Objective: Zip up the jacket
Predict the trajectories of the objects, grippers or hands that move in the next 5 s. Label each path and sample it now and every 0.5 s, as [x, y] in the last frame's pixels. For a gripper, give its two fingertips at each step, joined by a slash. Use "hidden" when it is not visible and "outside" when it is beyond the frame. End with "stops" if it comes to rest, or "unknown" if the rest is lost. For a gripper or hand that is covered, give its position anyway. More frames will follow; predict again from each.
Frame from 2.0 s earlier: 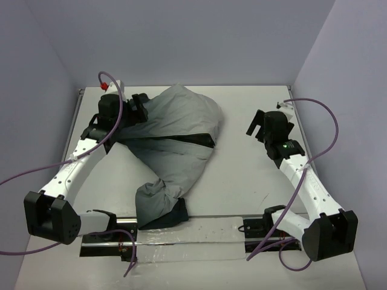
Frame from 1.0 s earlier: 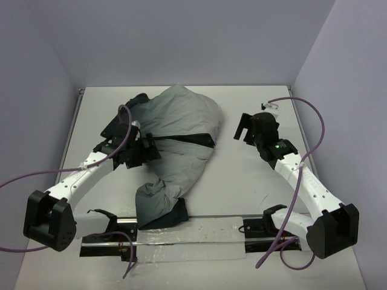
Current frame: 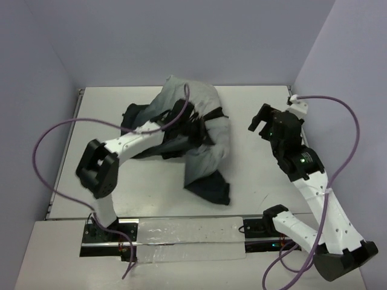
grey and black jacket: [187, 133] [209, 128] [209, 126] [208, 125] [207, 123] [203, 127] [207, 128] [208, 125] [207, 122] [206, 118] [197, 119]
robot's left gripper: [215, 145]/[215, 145] [200, 113]/[213, 109] [158, 146]/[176, 144] [174, 150]/[175, 150] [168, 130]/[168, 130] [146, 101]/[146, 101] [160, 127]/[160, 127] [164, 119]/[164, 119] [164, 118]/[164, 118] [129, 58]/[129, 58] [125, 109]/[125, 109]
robot's right gripper: [254, 118]/[276, 127] [261, 116]/[282, 125] [217, 144]/[230, 149] [211, 142]/[224, 151] [215, 143]/[215, 143] [255, 128]/[255, 128] [243, 112]/[254, 116] [246, 138]/[261, 142] [238, 156]/[238, 156] [285, 72]/[285, 72] [240, 114]/[240, 114]

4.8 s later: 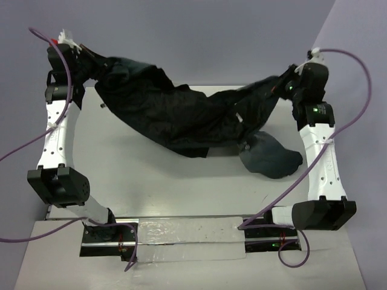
grey and black jacket: [198, 116] [196, 123] [197, 127] [200, 127] [203, 127] stops
robot's left gripper: [114, 60]/[114, 60] [127, 127]/[127, 127] [147, 119]/[147, 119] [157, 120]/[157, 120] [159, 118]/[159, 118] [159, 118]/[159, 118] [159, 120]/[159, 120] [139, 128]/[151, 123] [167, 154]/[184, 155] [174, 151]/[193, 152] [180, 147]/[198, 147]
robot's right gripper: [271, 81]/[271, 81] [219, 127]/[219, 127] [207, 129]/[210, 129] [205, 116]/[220, 119] [177, 135]/[186, 138] [170, 128]/[178, 133] [169, 122]/[169, 122] [182, 122]/[182, 122] [187, 123]/[187, 123] stops

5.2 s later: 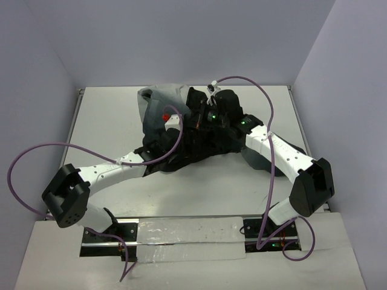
grey and black jacket: [204, 129] [204, 129] [204, 129] [204, 130] [204, 130] [203, 129] [208, 119] [209, 125] [212, 127] stops
robot's left gripper: [179, 146]/[198, 146] [183, 146]/[190, 146] [184, 144]/[184, 144] [172, 146]/[172, 146] [166, 163]/[166, 163] [160, 165]/[160, 165] [157, 66]/[157, 66] [176, 160]/[176, 160] [177, 156]/[177, 156] stops
robot's right gripper: [186, 123]/[186, 123] [185, 123]/[185, 123] [183, 121]/[195, 123] [214, 124]/[219, 123] [212, 142]/[226, 140] [219, 137]/[219, 137] [248, 57]/[248, 57] [212, 151]/[212, 151] [219, 146]/[227, 147] [204, 157]/[218, 156] [212, 162]/[217, 161]

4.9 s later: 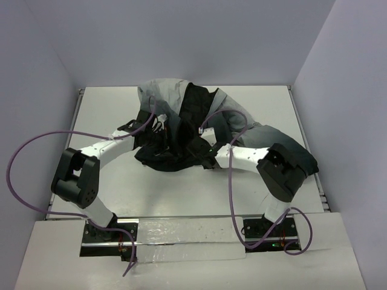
robot's left gripper: [177, 155]/[177, 155] [175, 151]/[175, 151] [169, 152]/[169, 152] [170, 154]/[170, 154] [160, 158]/[174, 153] [155, 131]/[168, 128] [192, 154]/[200, 152] [203, 157]/[208, 154] [208, 164]/[213, 162] [209, 164]/[214, 162] [213, 169]/[216, 167]
robot's right gripper: [211, 163]/[218, 161] [209, 146]/[209, 146] [202, 155]/[202, 155] [204, 168]/[204, 168] [208, 163]/[208, 163] [211, 159]/[211, 159] [215, 159]/[215, 159] [215, 161]/[215, 161] stops

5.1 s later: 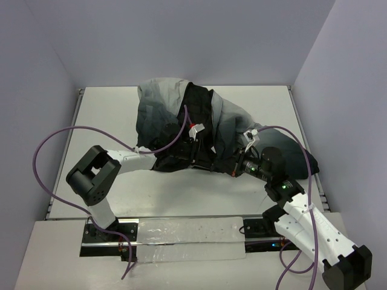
robot's left gripper: [214, 169]/[216, 168] [215, 168]/[215, 168] [209, 169]/[210, 169] [203, 175]/[204, 174] [204, 175]/[204, 174] [204, 174]/[205, 174] [204, 173]/[204, 173] [204, 173]/[204, 173] [204, 170]/[204, 170] [195, 146]/[196, 146] [209, 148]/[210, 147]
robot's right gripper: [215, 163]/[215, 163] [216, 163]/[216, 163] [222, 172]/[222, 172] [229, 138]/[240, 140] [213, 104]/[226, 107] [209, 106]/[220, 111] [211, 108]/[215, 109] [210, 112]/[216, 115] [225, 102]/[225, 102] [235, 80]/[235, 80] [240, 88]/[251, 97]

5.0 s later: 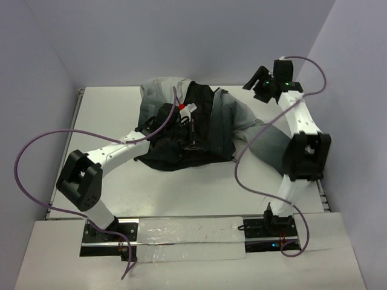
robot's left gripper: [209, 148]/[209, 148] [206, 148]/[207, 148] [205, 148]/[206, 148] [206, 149]/[206, 149] [206, 150]/[206, 150] [206, 150]/[206, 150] [195, 153]/[208, 152] [173, 136]/[185, 133] [164, 154]/[174, 153] [169, 163]/[183, 160] [170, 159]/[180, 156]
robot's right gripper: [243, 87]/[254, 96] [207, 135]/[217, 140] [206, 140]/[216, 147] [203, 140]/[212, 149] [201, 139]/[207, 146] [204, 141]/[204, 142] [205, 142]/[206, 142] [208, 148]/[208, 149] stops

